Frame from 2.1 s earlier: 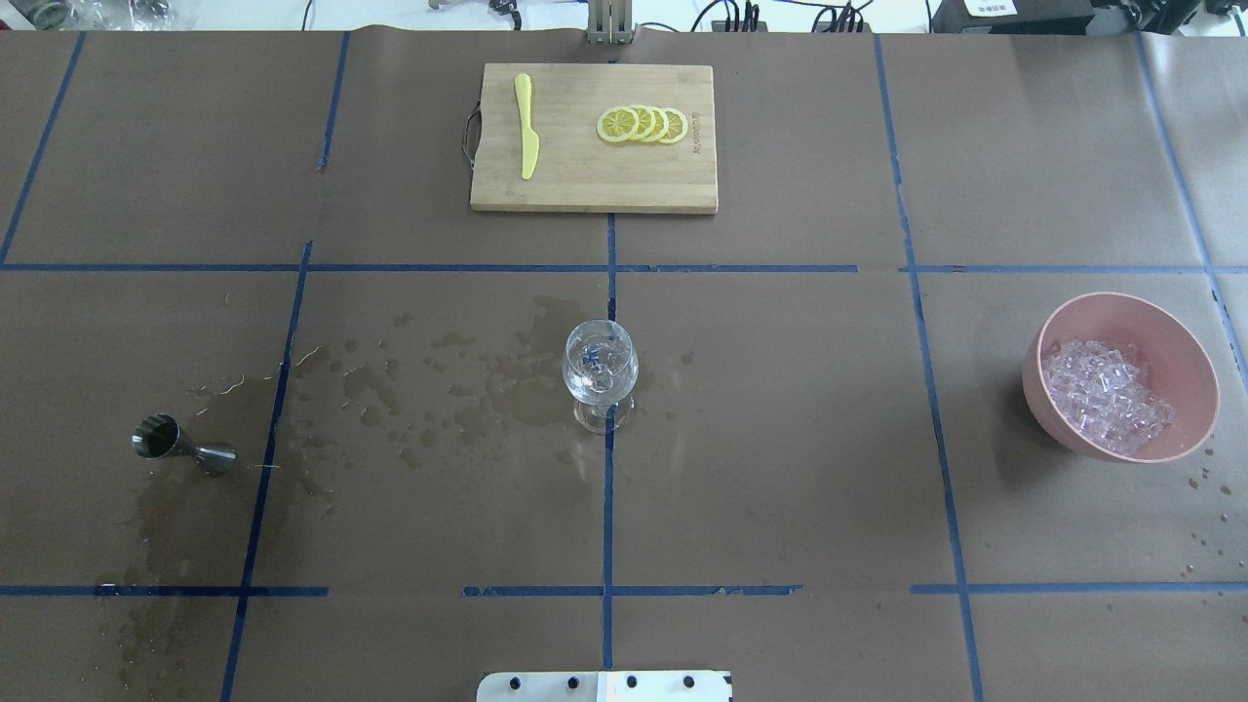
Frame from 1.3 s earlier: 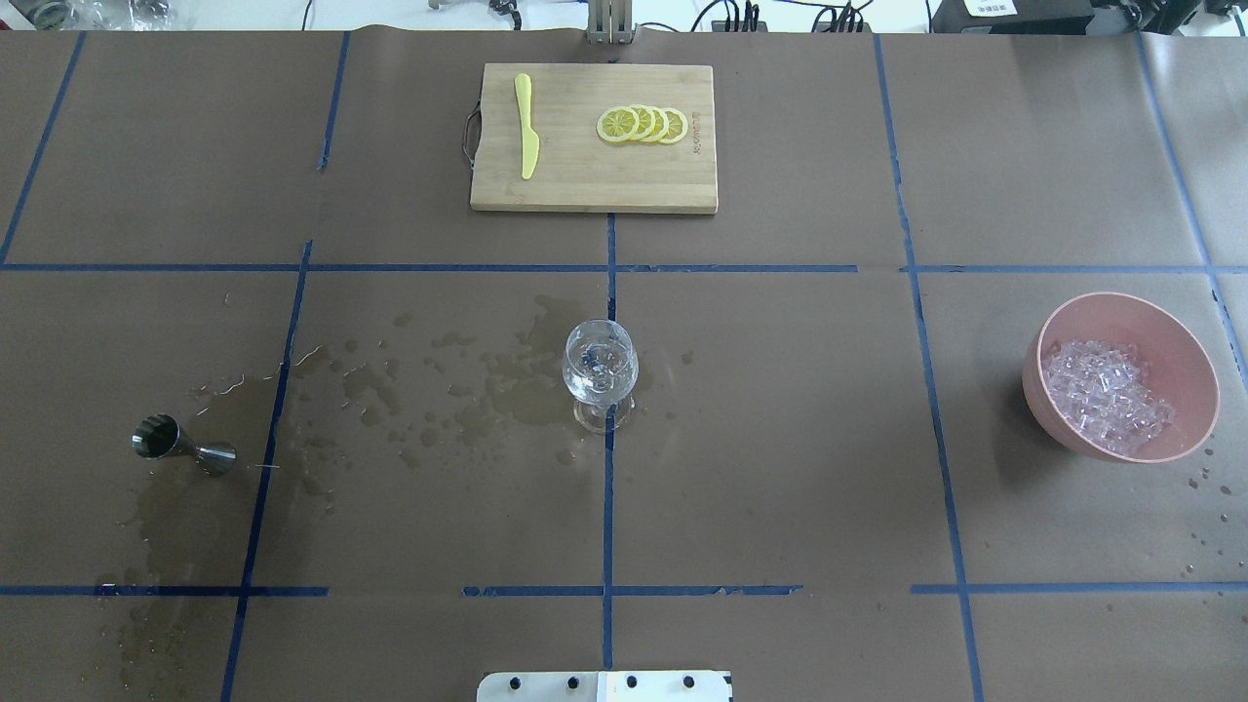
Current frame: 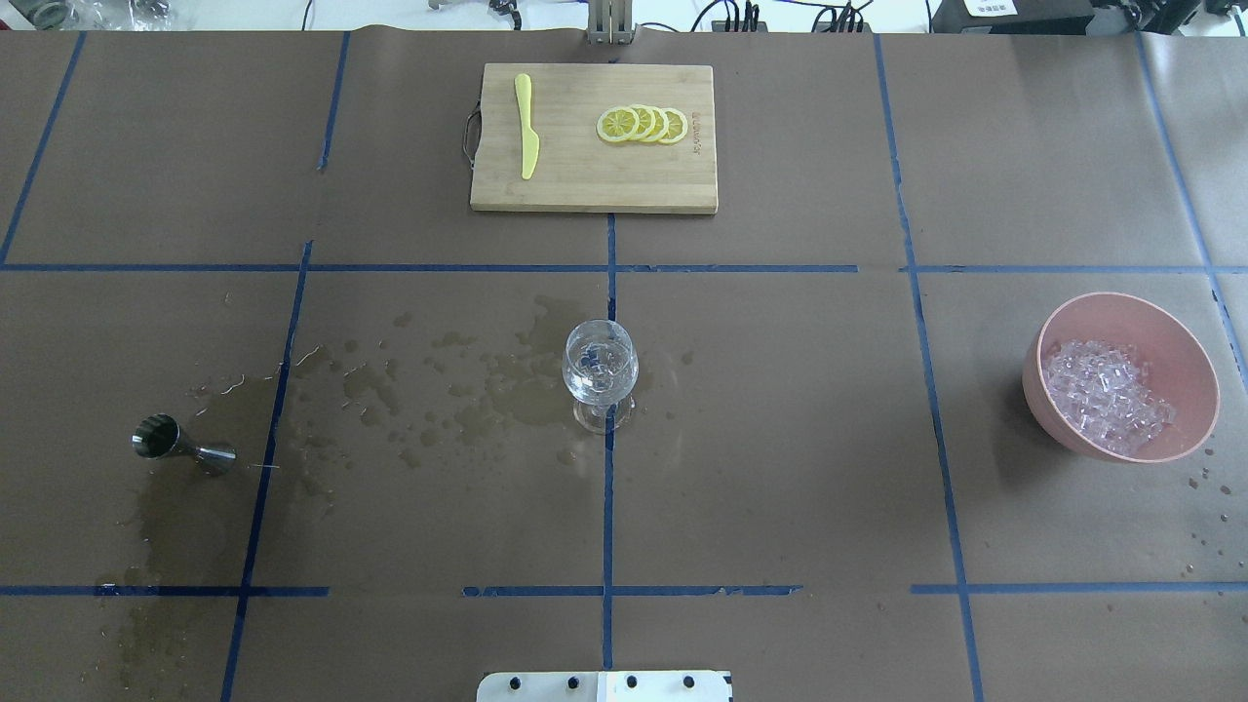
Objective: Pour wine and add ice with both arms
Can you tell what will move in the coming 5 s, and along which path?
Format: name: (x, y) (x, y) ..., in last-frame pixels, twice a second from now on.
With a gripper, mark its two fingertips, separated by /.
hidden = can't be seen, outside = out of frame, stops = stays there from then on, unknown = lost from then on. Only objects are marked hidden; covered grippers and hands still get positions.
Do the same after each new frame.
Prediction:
robot's left gripper: outside outside/(38, 414) (50, 423)/(100, 464) (102, 446)/(158, 473) (95, 451)/(162, 474) (132, 459)/(203, 482) (158, 457)/(230, 475) (160, 450)/(231, 465) (142, 429)/(215, 441) (144, 424)/(210, 436) (168, 422)/(205, 429)

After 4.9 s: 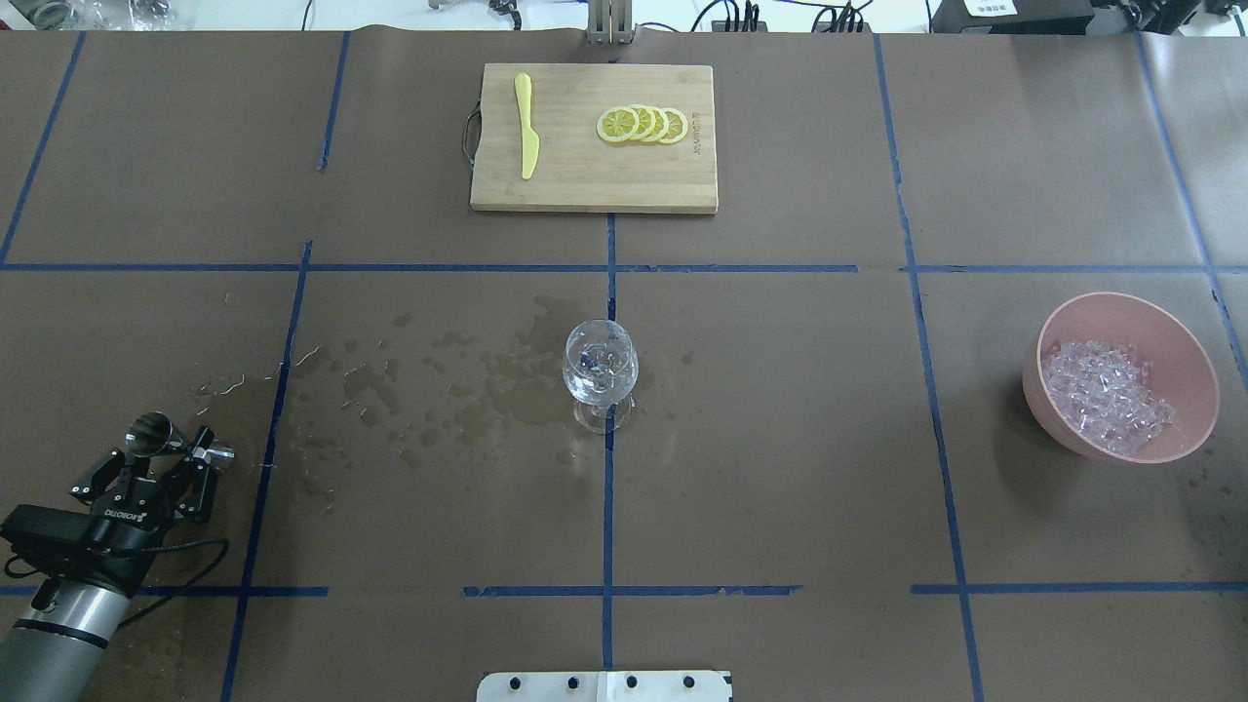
steel jigger: (179, 445) (178, 440) (209, 423) (321, 413) (397, 408) (444, 394) (486, 367) (528, 340) (543, 330) (542, 328) (535, 322)
robot's left gripper: (162, 423)/(207, 430) (187, 421)/(204, 424) (226, 406)/(243, 410) (332, 394)/(351, 399) (435, 390)/(454, 395) (478, 370)/(498, 377) (495, 328)/(515, 336) (509, 308)/(527, 318) (525, 307)/(540, 318) (531, 301)/(542, 313) (531, 294)/(538, 307)

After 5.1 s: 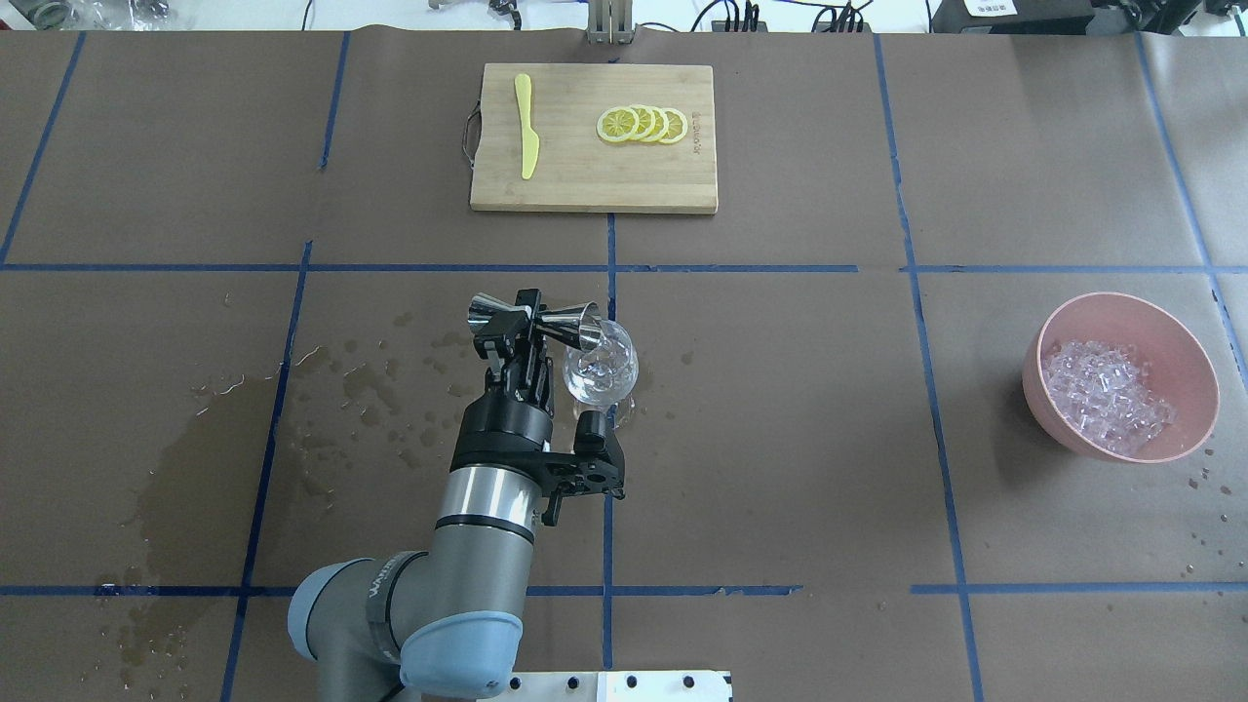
steel jigger: (534, 322) (529, 311) (528, 313) (488, 309) (378, 323) (195, 344) (58, 360) (41, 374) (34, 401) (43, 455) (55, 469)
robot's left gripper: (531, 292)/(537, 305) (529, 279)/(529, 292) (530, 283)/(528, 295) (492, 277)/(493, 290) (355, 296)/(361, 308) (170, 314)/(184, 325) (50, 325)/(72, 336) (36, 337)/(60, 347) (51, 372)/(72, 380) (55, 425)/(71, 431) (66, 448)/(84, 455)

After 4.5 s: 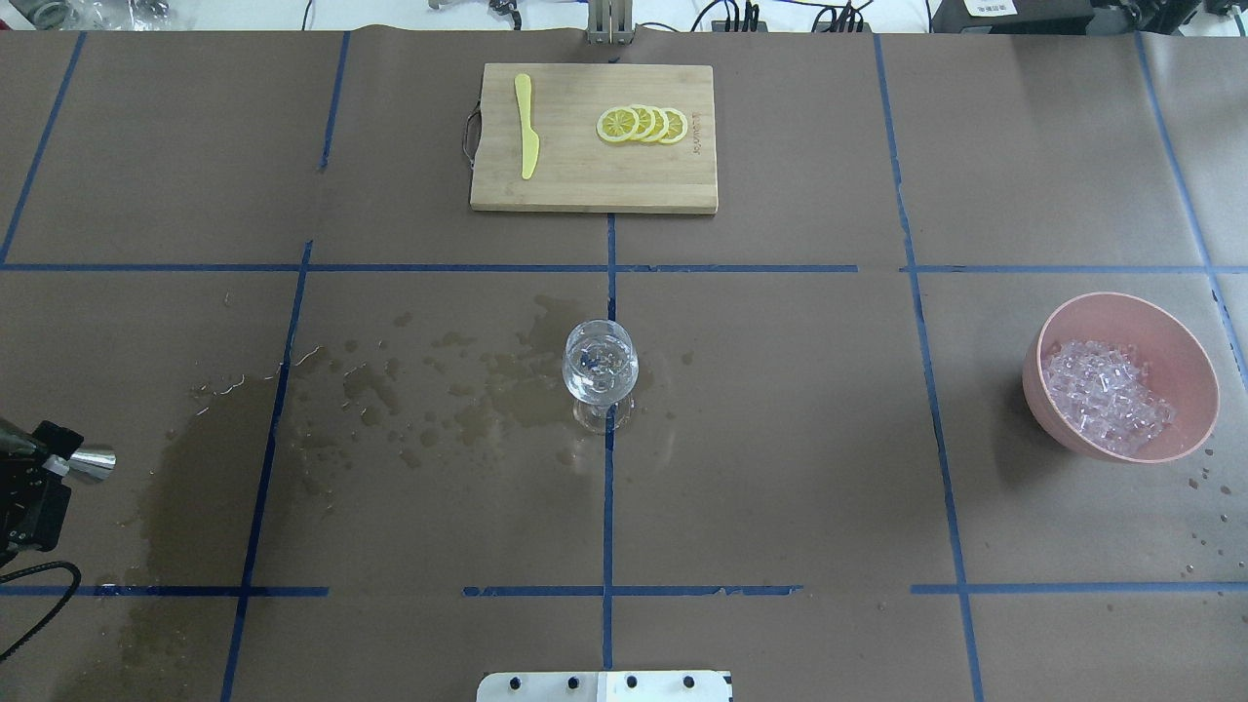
steel jigger: (43, 454) (55, 469) (68, 484) (78, 492) (72, 482) (33, 472) (8, 480) hidden hidden hidden hidden
robot's left gripper: (55, 424)/(70, 430) (66, 447)/(84, 455) (77, 457)/(96, 466) (105, 469)/(123, 477) (96, 455)/(114, 461) (45, 441)/(57, 443) outside outside outside stops

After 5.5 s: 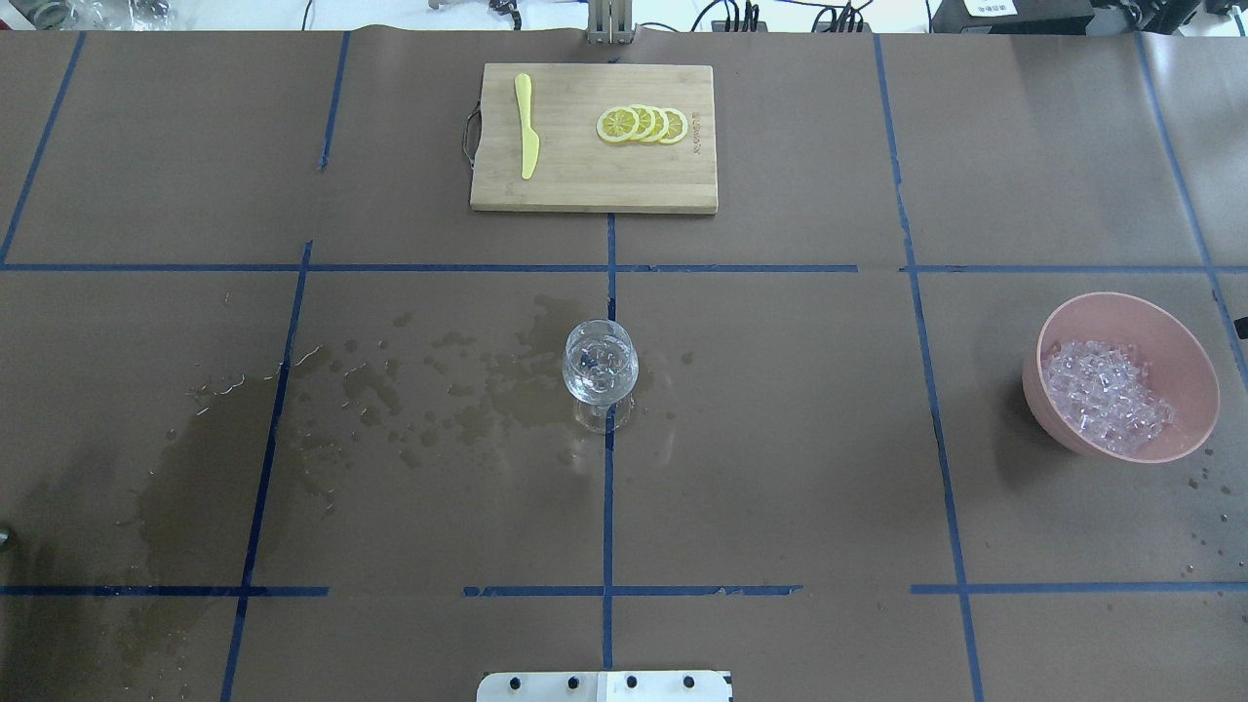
robot's left gripper: outside outside outside outside/(9, 527) outside outside outside outside outside outside/(13, 476) (81, 490)/(171, 490)

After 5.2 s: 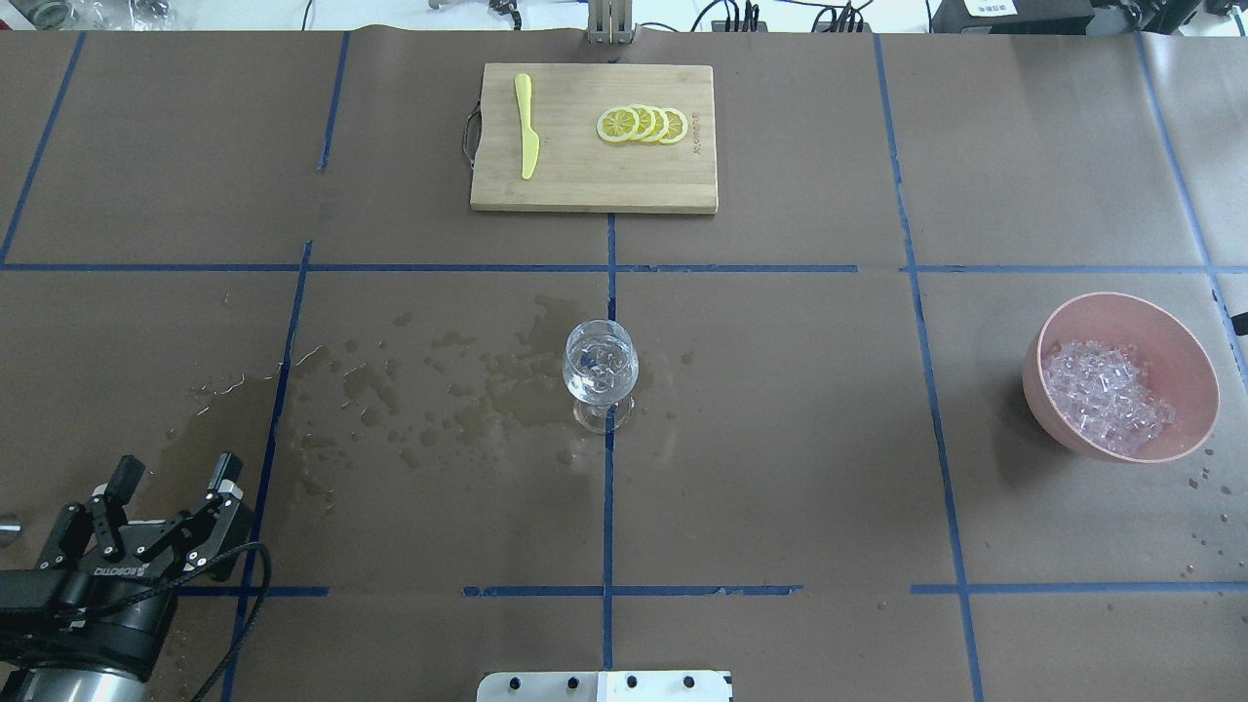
robot's left gripper: (136, 453)/(229, 451) (145, 334)/(249, 318) (41, 198)/(187, 184) (0, 121)/(178, 141) (23, 31)/(205, 81) outside outside outside outside outside outside
robot's right gripper: (1230, 335)/outside (1229, 335)/outside (1225, 332)/outside (1224, 331)/outside (1223, 330)/outside (1222, 327)/outside (1222, 327)/outside (1219, 323)/outside (1215, 309)/outside (1190, 290)/outside (1118, 308)/(1179, 313)

